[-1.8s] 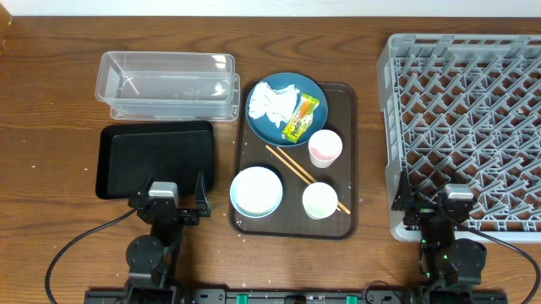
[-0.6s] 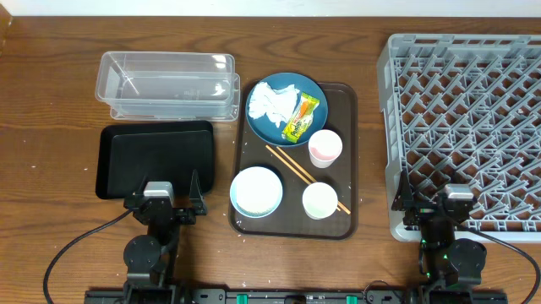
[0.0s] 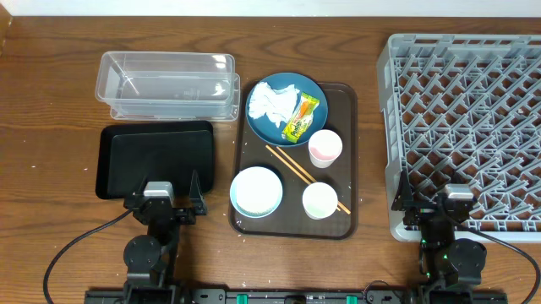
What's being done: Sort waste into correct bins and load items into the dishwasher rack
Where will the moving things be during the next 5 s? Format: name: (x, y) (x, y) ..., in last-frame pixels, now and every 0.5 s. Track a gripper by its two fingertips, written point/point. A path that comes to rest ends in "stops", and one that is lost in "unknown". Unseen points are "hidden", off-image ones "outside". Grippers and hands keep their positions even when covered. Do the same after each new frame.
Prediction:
robot's left gripper: (149, 173)/(195, 173) (149, 173)/(195, 173) (149, 173)/(195, 173) (149, 173)/(195, 173) (149, 173)/(195, 173) (151, 179)/(195, 176) (151, 168)/(196, 164) (160, 146)/(205, 143) (212, 85)/(252, 95) (263, 90)/(293, 107) (265, 110)/(281, 119)
robot's right gripper: (403, 172)/(450, 173) (403, 172)/(450, 173) (403, 172)/(450, 173) (403, 172)/(450, 173) (403, 172)/(450, 173) (403, 172)/(450, 173) (414, 150)/(463, 153) (406, 131)/(452, 135) stops

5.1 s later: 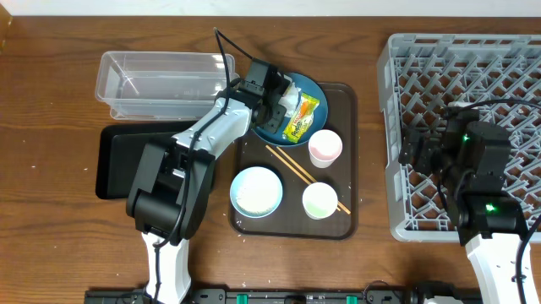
crumpled white napkin: (282, 99) (279, 71) hidden hidden (194, 90) stops
yellow-green snack wrapper: (301, 117) (299, 117) (299, 117) (299, 117) (300, 117) (302, 118) (302, 114) (268, 93) (195, 74) (190, 88) hidden
robot's left gripper: (268, 111)/(278, 117) (262, 85)/(263, 86) (199, 80)/(208, 82) (235, 79)/(260, 89) (280, 109)/(300, 121) (291, 123)/(292, 123) (290, 113)/(291, 114) (249, 82)/(250, 83) (181, 79)/(183, 79) (174, 76)/(188, 78) (213, 102)/(233, 106)

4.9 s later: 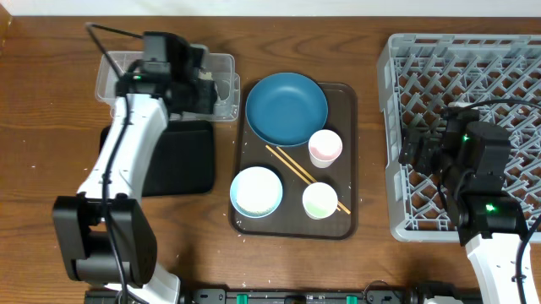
pale green cup: (320, 200) (320, 200) (320, 200) (318, 200) (313, 202) (306, 151) (313, 112) (333, 124) (340, 126) (341, 124) hidden
robot's left gripper: (201, 95)/(220, 98) (256, 146)/(278, 152) (293, 184)/(315, 197) (300, 190)/(307, 194) (303, 191)/(304, 192) (286, 144)/(287, 144) (289, 109)/(289, 109) (321, 130)/(321, 130) (320, 128)/(321, 128) (286, 136)/(304, 134) (203, 119)/(227, 116)
robot's right gripper: (403, 131)/(449, 135) (402, 132)/(448, 135) (402, 134)/(447, 138) (402, 135)/(447, 138) (401, 135)/(447, 139) (385, 131)/(427, 128) (345, 143)/(361, 110) (338, 151)/(347, 116) (339, 148)/(343, 123) (346, 132)/(360, 118) (451, 111)/(478, 117)

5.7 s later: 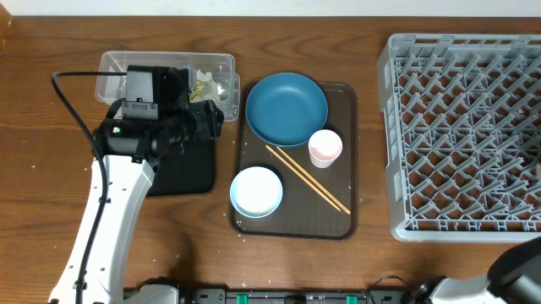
pale pink cup: (325, 148) (325, 148) (325, 148) (317, 141) (297, 122) (298, 109) (303, 114) (306, 114) hidden hidden hidden
robot's left gripper: (198, 119)/(222, 115) (195, 119)/(225, 115) (241, 105)/(271, 109) (302, 144)/(313, 148) (283, 117)/(283, 117) (287, 109)/(288, 109) (293, 114)/(294, 114) (291, 114)/(295, 114) (225, 134)/(252, 131) (209, 130)/(239, 130) (208, 131)/(238, 131)
robot's right gripper: outside (529, 151)/outside (469, 108)/(509, 127) (437, 106)/(479, 117) (432, 103)/(472, 112) (343, 119)/(358, 92) (304, 139)/(306, 106) (307, 131)/(310, 109) (437, 87)/(464, 89) outside outside

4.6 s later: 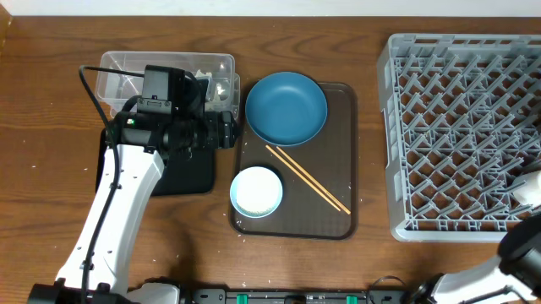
dark blue plate: (287, 109) (287, 109) (287, 109) (287, 109) (287, 109) (286, 112) (328, 74) (436, 42) (516, 42) hidden hidden
wooden chopstick: (314, 180) (314, 180) (314, 180) (314, 180) (314, 180) (314, 181) (308, 195) (303, 203) stops
robot's left gripper: (208, 130)/(239, 130) (208, 131)/(238, 131) (207, 137)/(239, 136) (205, 149)/(238, 147) stops
robot's right gripper: outside outside outside (439, 80)/(482, 92) (341, 94)/(371, 92) (318, 120)/(328, 120) (356, 79)/(356, 79) (519, 22)/(519, 22) outside outside outside

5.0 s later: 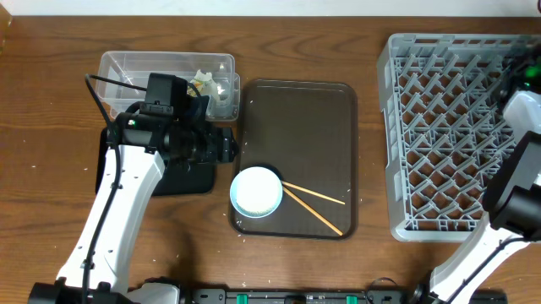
light blue bowl: (256, 192) (256, 192) (256, 192) (256, 192) (256, 192) (255, 190) (237, 175) (204, 152) (188, 143) (176, 137) (171, 133)
white rice: (256, 193) (256, 193) (256, 193) (256, 193) (256, 193) (255, 192) (237, 177) (204, 154) (185, 156) (169, 164) (163, 166)
robot's left gripper: (205, 151)/(237, 149) (205, 150)/(237, 149) (205, 151)/(237, 149) (214, 154)/(246, 154) (264, 172)/(296, 183) (277, 197)/(286, 200) (273, 191)/(274, 191) (233, 149)/(234, 149) (182, 134)/(183, 134) (163, 123)/(163, 122) (161, 120)/(160, 119)
robot's right gripper: outside (527, 55)/outside (430, 73)/(474, 64) (389, 96)/(428, 91) (382, 97)/(419, 93) stops

